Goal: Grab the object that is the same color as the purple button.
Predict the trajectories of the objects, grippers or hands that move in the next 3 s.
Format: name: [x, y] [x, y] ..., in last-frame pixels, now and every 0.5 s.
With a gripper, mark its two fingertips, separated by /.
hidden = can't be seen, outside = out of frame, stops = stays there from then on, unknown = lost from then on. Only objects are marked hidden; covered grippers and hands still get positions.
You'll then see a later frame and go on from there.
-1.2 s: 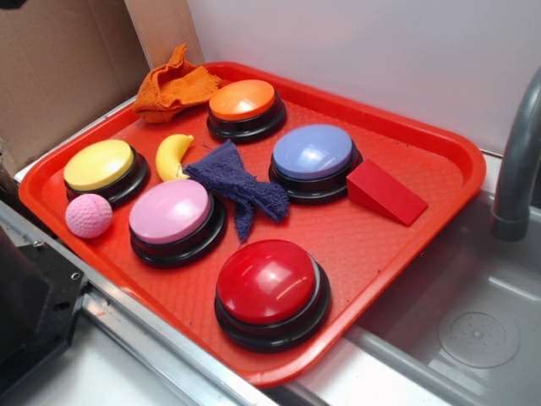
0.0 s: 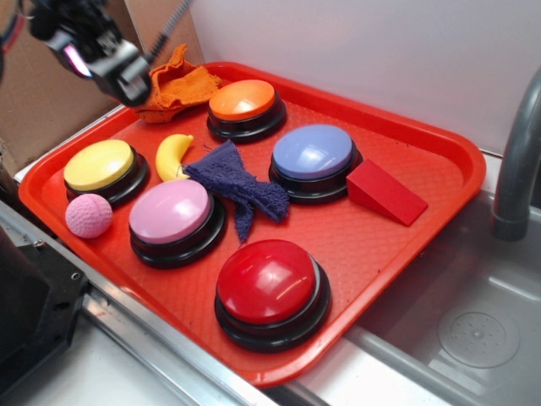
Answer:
dark purple cloth: [238, 185] [238, 185] [238, 185] [238, 187] [237, 187] [229, 180] [211, 163]
robot's right gripper: [96, 74]/[136, 93] [158, 130]/[200, 147] [188, 148]/[230, 165] [206, 162]/[246, 180] [219, 168]/[241, 178] [213, 164]/[228, 171] [186, 106]/[199, 111]

